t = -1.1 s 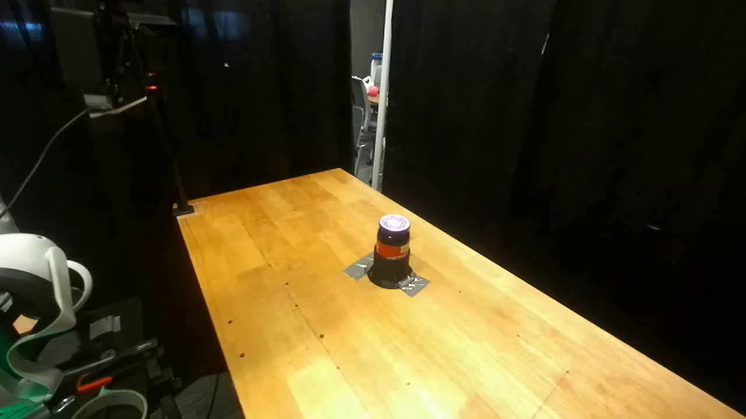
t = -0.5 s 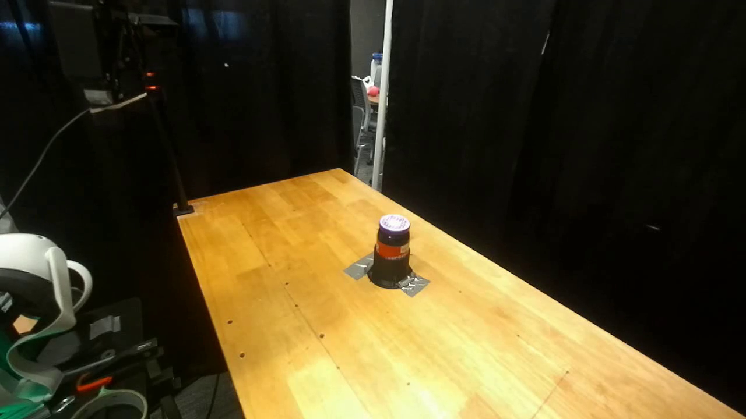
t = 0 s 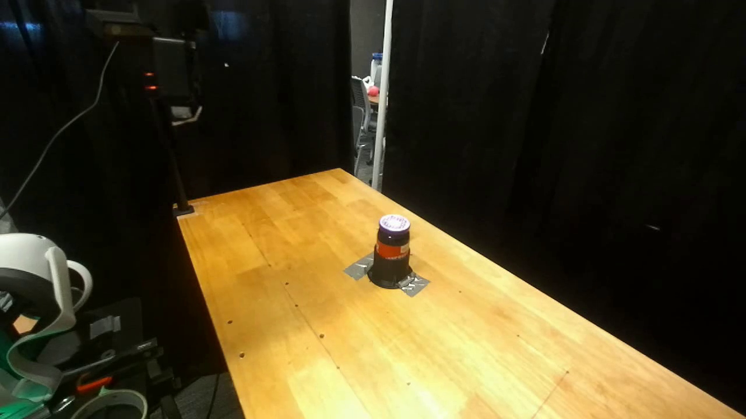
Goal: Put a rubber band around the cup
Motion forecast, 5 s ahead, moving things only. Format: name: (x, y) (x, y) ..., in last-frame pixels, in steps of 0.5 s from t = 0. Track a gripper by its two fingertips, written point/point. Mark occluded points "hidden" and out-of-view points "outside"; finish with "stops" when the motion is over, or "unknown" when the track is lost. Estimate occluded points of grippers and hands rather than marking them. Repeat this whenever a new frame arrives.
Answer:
rubber band: (186, 115) (303, 152) (362, 181) (386, 197) (394, 210) (402, 224) (402, 233) (396, 237) (390, 241) (384, 246) (378, 250)
gripper: (192, 136)/(197, 122) (317, 165)/(303, 151) (376, 195)/(359, 178) (403, 209)/(385, 192) (415, 228)/(398, 209) (414, 240)/(398, 221) (409, 251)/(395, 229) (401, 250)/(391, 225) (387, 253)/(377, 224) (363, 261)/(354, 233) (373, 260)/(364, 232)

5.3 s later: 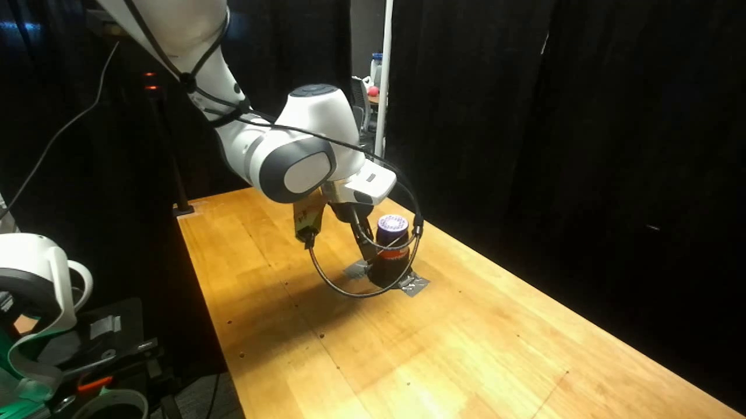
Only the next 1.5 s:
rubber band: (374, 253) (363, 240) (353, 231) (350, 227)
gripper: (371, 261)/(365, 242) (364, 238)/(364, 236) (364, 225)/(363, 222) (363, 219)/(362, 216)

